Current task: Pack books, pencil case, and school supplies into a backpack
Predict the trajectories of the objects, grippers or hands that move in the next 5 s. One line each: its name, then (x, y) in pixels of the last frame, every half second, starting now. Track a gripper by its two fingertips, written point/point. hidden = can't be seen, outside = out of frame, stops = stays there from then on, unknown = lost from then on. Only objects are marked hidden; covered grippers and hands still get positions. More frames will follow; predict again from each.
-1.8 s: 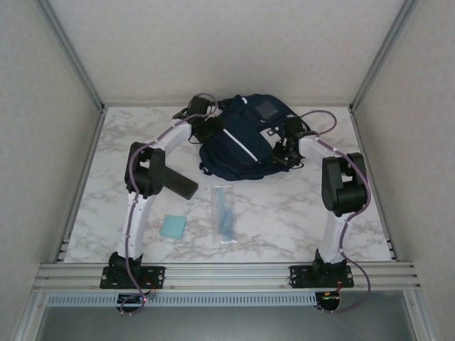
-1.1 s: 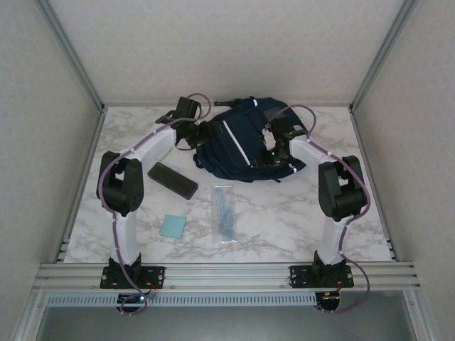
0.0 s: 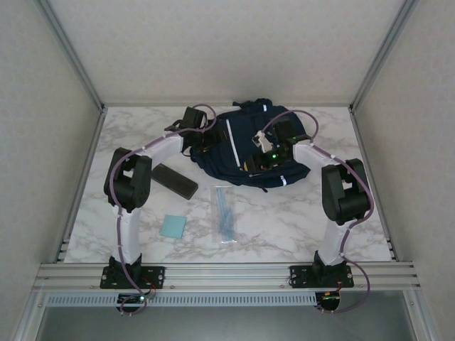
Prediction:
left gripper: (225, 136)/(216, 147) (225, 136)/(216, 147) (226, 139)/(216, 151) (227, 143)/(216, 154) (227, 143)/(217, 154) (232, 153)/(223, 163) (256, 176)/(249, 183) (260, 181)/(254, 186) (256, 181)/(251, 184) (252, 180)/(248, 182) (249, 179)/(246, 181)
right gripper: (245, 165)/(250, 174) (241, 171)/(246, 180) (241, 171)/(246, 180) (241, 171)/(246, 180) (235, 173)/(240, 182) (251, 163)/(254, 174) (274, 163)/(278, 175) (278, 164)/(280, 176) (274, 172)/(279, 183) (270, 179)/(277, 188) (268, 178)/(273, 186)

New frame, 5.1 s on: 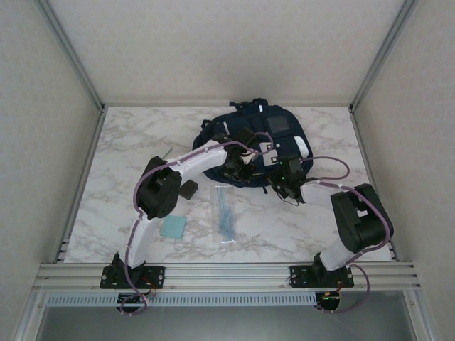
left gripper: (248, 178)/(245, 180) (240, 176)/(237, 178) (225, 168)/(222, 170) (218, 165)/(215, 167) (228, 165)/(225, 167) (239, 164)/(236, 167) (250, 164)/(247, 167) (227, 161)/(224, 164) (235, 158)/(232, 163) (250, 155)/(247, 161) (261, 154)/(258, 160)
right gripper: (268, 178)/(272, 185) (269, 177)/(272, 181) (270, 173)/(273, 176) (271, 172)/(274, 175) (266, 168)/(270, 175) (261, 163)/(267, 175) (256, 159)/(264, 175) (261, 164)/(271, 177) (276, 151)/(288, 165) (294, 133)/(306, 149) (290, 142)/(301, 160)

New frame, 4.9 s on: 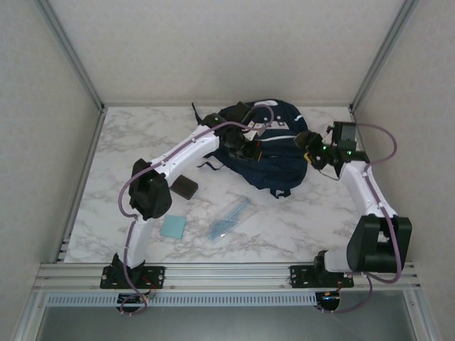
black pencil case: (173, 180) (173, 180) (173, 180) (173, 180) (173, 180) (173, 180) (173, 180) (173, 180) (173, 182) (178, 186) (231, 168)
left gripper: (261, 153)/(258, 160) (261, 156)/(258, 163) (247, 163)/(245, 167) (235, 153)/(232, 156) (232, 145)/(229, 148) (206, 140)/(206, 147) (179, 135)/(183, 146) (155, 129)/(161, 140) (155, 129)/(161, 139) (156, 129)/(161, 139) (186, 130)/(188, 140)
right gripper: (294, 140)/(306, 158) (274, 151)/(282, 171) (271, 157)/(278, 168) (270, 156)/(278, 167) (267, 150)/(275, 159) (227, 165)/(235, 175) (187, 180)/(194, 191) (166, 180)/(173, 192) (175, 180)/(166, 195) (182, 183)/(173, 195) (226, 163)/(222, 177)

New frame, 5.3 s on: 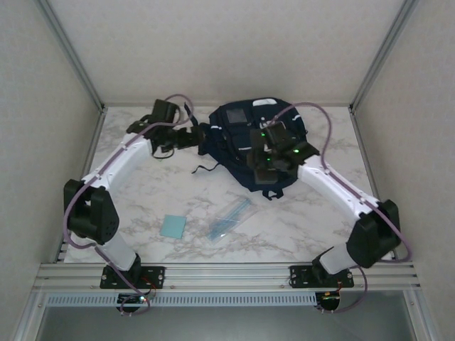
black pencil case: (264, 157) (308, 163) (311, 170) (310, 170) (300, 165) (283, 147) (271, 139) (262, 134) (259, 136) (264, 142) (270, 150)
left gripper: (204, 131)/(205, 141) (261, 147)/(255, 158) (265, 158)/(259, 166) (259, 150)/(256, 154) (256, 129)/(254, 135) (257, 124)/(255, 129) (257, 120)/(256, 126) (256, 114)/(255, 121) (254, 113)/(253, 120) (256, 117)/(255, 123) (259, 122)/(258, 129)
right gripper: (253, 151)/(251, 166) (299, 155)/(294, 170) (301, 162)/(298, 175) (300, 161)/(296, 174) (291, 157)/(291, 171) (277, 142)/(285, 161) (265, 134)/(273, 153) (260, 132)/(266, 148) (260, 133)/(269, 153) (257, 150)/(268, 169) (254, 172)/(266, 187)

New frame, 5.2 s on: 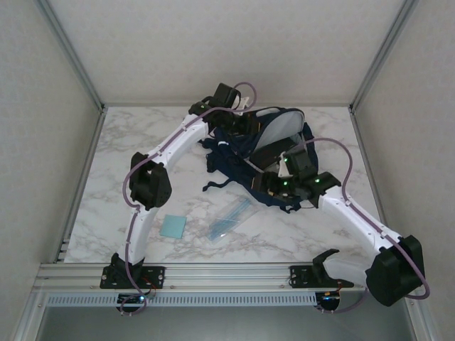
clear bag of blue pens: (230, 219) (230, 219) (229, 219) (228, 220) (223, 212) (220, 195) (226, 188) (229, 183) (232, 174) (237, 162) (242, 156)
left gripper: (260, 124)/(259, 131) (252, 136)/(244, 147) (228, 143)/(223, 152) (226, 146)/(221, 157) (222, 148)/(216, 160) (225, 152)/(219, 164) (233, 158)/(229, 168) (236, 160)/(235, 166) (236, 154)/(235, 158) (239, 142)/(238, 146) (244, 134)/(243, 139)
right gripper: (252, 180)/(264, 195) (245, 206)/(256, 215) (242, 209)/(252, 215) (243, 207)/(248, 211) (237, 198)/(240, 202) (236, 180)/(238, 185) (244, 172)/(246, 178) (244, 167)/(246, 174) (240, 164)/(242, 172) (236, 164)/(238, 172) (234, 165)/(236, 170)

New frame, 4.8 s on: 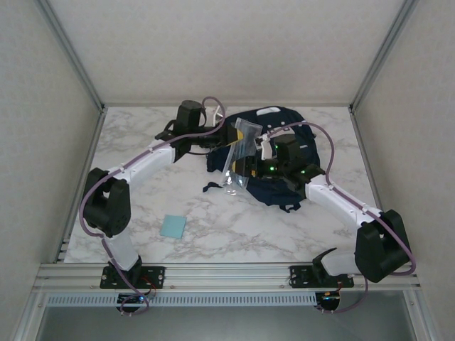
clear bag of blue pens: (240, 156) (244, 155) (294, 159) (335, 160) (339, 162) (322, 169) (297, 166) (282, 155) hidden hidden (279, 148)
left gripper: (242, 134)/(242, 139) (247, 134)/(245, 139) (259, 144)/(257, 154) (286, 174)/(279, 183) (285, 174)/(280, 179) (278, 161)/(274, 165) (274, 148)/(271, 153) (275, 144)/(272, 149) (275, 140)/(272, 145) (274, 136)/(272, 142) (273, 134)/(271, 140)
right gripper: (232, 165)/(235, 170) (236, 166)/(237, 170) (287, 168)/(289, 173) (314, 174)/(317, 177) (318, 176)/(320, 179) (310, 178)/(312, 181) (299, 170)/(302, 175) (281, 159)/(283, 165) (272, 154)/(276, 163) (275, 151)/(285, 168) (285, 150)/(301, 174)

